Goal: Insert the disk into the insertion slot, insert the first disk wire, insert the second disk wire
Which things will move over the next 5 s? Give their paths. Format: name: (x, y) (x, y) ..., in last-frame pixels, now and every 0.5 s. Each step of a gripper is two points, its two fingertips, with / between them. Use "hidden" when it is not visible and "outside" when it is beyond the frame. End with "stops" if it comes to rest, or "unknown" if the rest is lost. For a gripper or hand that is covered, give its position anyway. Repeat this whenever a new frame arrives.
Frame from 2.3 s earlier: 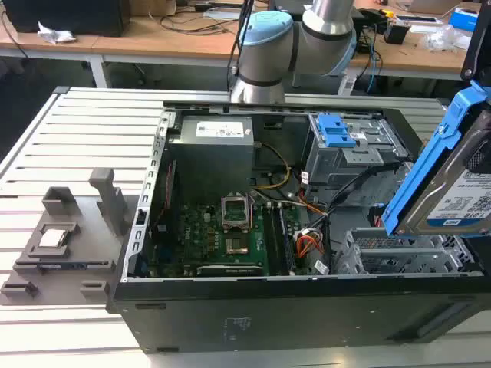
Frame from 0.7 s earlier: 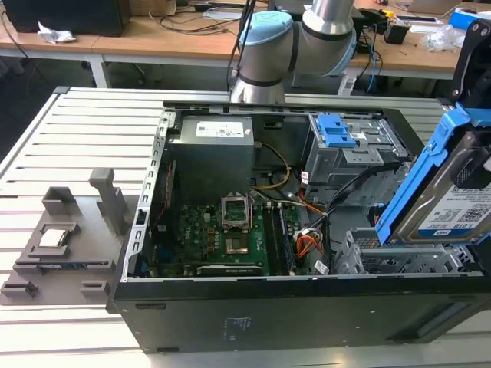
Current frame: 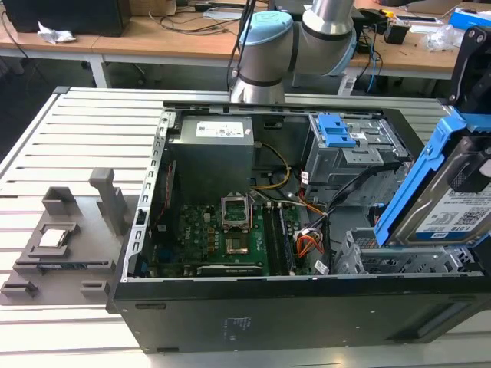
hard disk in blue caddy: (463, 186) (460, 188) (458, 191) (456, 193) (454, 195) (450, 195) (446, 192) (442, 188) (439, 186) (437, 187) (434, 189)
gripper: (448, 162)/(464, 184) (446, 165)/(462, 186) (444, 168)/(460, 189) (442, 171)/(457, 192) (439, 174)/(454, 196) (436, 174)/(451, 195) (431, 170)/(445, 191) (427, 168)/(440, 188) (424, 166)/(436, 186) (422, 167)/(434, 186) (420, 169)/(432, 188)

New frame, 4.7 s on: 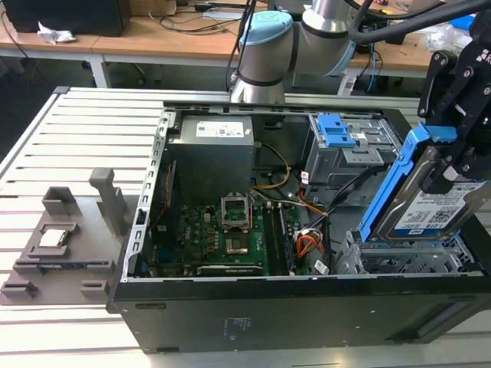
hard disk in blue caddy: (436, 187) (433, 190) (430, 192) (429, 194) (427, 195) (425, 196) (423, 200) (420, 203) (417, 206) (415, 209) (413, 212)
gripper: (421, 167)/(433, 186) (419, 170)/(431, 189) (416, 171)/(427, 191) (413, 172)/(425, 191) (413, 172)/(424, 191) (411, 175)/(422, 194) (408, 179)/(419, 198) (406, 183)/(417, 201) (404, 185)/(415, 204) (403, 188)/(413, 206) (401, 191)/(410, 210)

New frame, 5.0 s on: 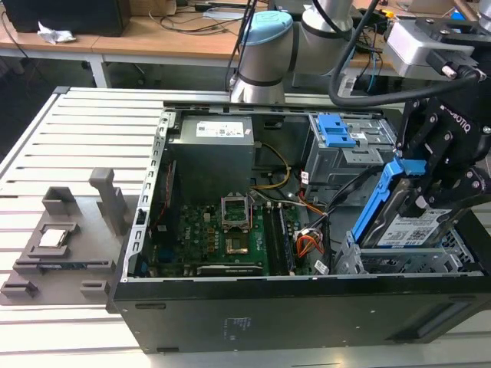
hard disk in blue caddy: (413, 212) (411, 215) (410, 217) (408, 219) (401, 231) (394, 242) (387, 254) (380, 265) (377, 270) stops
gripper: (401, 191)/(410, 210) (398, 195)/(408, 214) (396, 198)/(406, 217) (396, 199)/(406, 217) (395, 196)/(407, 219) (395, 196)/(407, 219) (400, 207)/(401, 208) (400, 208)/(401, 208) (400, 208)/(401, 208) (405, 207)/(405, 208) (411, 207)/(412, 207)

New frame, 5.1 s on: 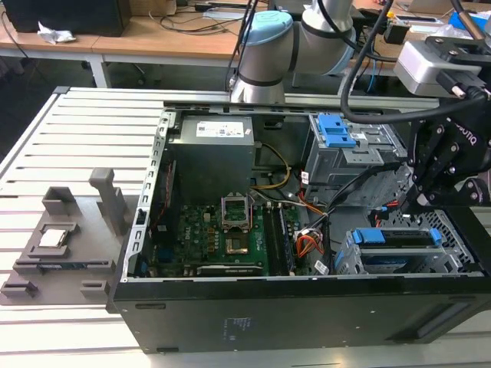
gripper: (412, 207)/(412, 207) (414, 208)/(414, 208) (411, 212)/(411, 212) (409, 215)/(409, 216) (410, 218)/(410, 219) (416, 219)/(416, 219) (416, 219)/(416, 219) (416, 219)/(417, 219) (412, 210)/(422, 228) stops

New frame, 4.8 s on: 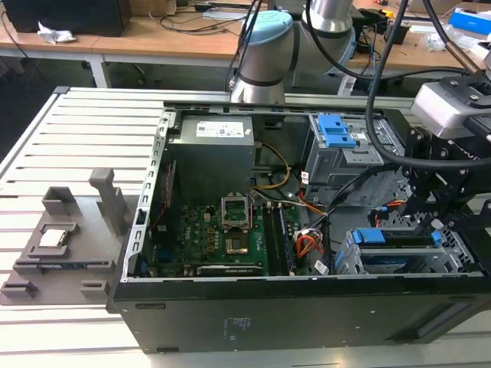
gripper: (410, 212)/(425, 229) (410, 210)/(424, 227) (410, 204)/(424, 221) (411, 200)/(425, 216) (412, 197)/(426, 213) (415, 194)/(429, 209) (417, 192)/(432, 207) (420, 191)/(434, 206) (424, 193)/(438, 208) (423, 195)/(438, 210) (421, 197)/(436, 212)

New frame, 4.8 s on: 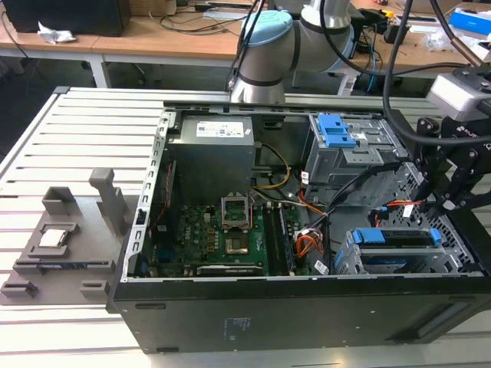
multicoloured disk power wire: (400, 205) (401, 206) (401, 206) (401, 206) (401, 206) (398, 206) (394, 208) stops
gripper: (422, 197)/(436, 211) (420, 199)/(435, 213) (420, 199)/(435, 213) (425, 204)/(429, 208) (425, 204)/(429, 208) (420, 205)/(425, 209) (414, 210)/(418, 214) (412, 214)/(416, 218) stops

